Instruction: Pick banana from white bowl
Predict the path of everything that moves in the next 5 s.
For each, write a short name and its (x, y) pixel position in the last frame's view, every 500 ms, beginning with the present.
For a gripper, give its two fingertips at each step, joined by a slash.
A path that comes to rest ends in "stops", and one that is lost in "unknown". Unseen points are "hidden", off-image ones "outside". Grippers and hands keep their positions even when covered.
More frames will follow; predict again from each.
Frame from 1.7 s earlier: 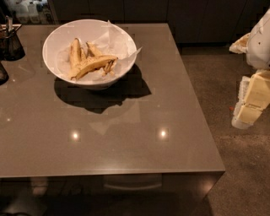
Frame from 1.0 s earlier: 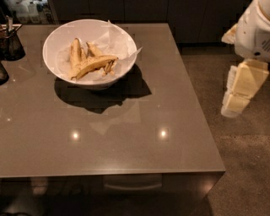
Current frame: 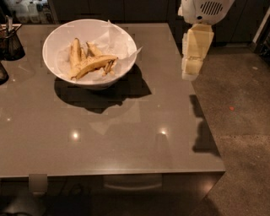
robot gripper: (189, 78)/(185, 70) (171, 68)/(167, 60) (152, 58)/(147, 50) (137, 52)/(133, 44) (127, 51)/(123, 43) (116, 48)/(112, 41) (108, 46)/(105, 40) (102, 47)/(99, 40) (101, 54)/(98, 46) (101, 58)/(97, 49) (100, 61)/(97, 51)

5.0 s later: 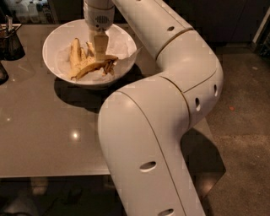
spotted yellow banana: (93, 65) (93, 65) (93, 65) (93, 65) (93, 65) (93, 63) (92, 61) (91, 57) (90, 53) (89, 50) (90, 48)
robot gripper: (100, 61)/(97, 51) (100, 66)/(96, 55) (100, 69)/(96, 57) (100, 70)/(96, 58) (100, 69)/(96, 58) (100, 66)/(97, 58) (100, 63)/(97, 55) (99, 58)/(96, 51) (97, 53)/(94, 46) (97, 50)/(93, 43) (96, 46)/(92, 39)

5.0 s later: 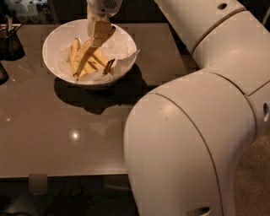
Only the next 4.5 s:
spotted yellow banana: (90, 48) (89, 45) (86, 40) (81, 34) (78, 31) (78, 36) (76, 45) (74, 55) (71, 65) (66, 77)
robot gripper: (96, 46)/(92, 39) (94, 42)/(90, 35) (91, 37)/(87, 30) (86, 30)/(82, 24) (84, 27)/(79, 21) (84, 33)/(80, 26) (82, 43)/(78, 35) (81, 52)/(77, 43) (79, 62)/(75, 53) (75, 75)/(71, 65)

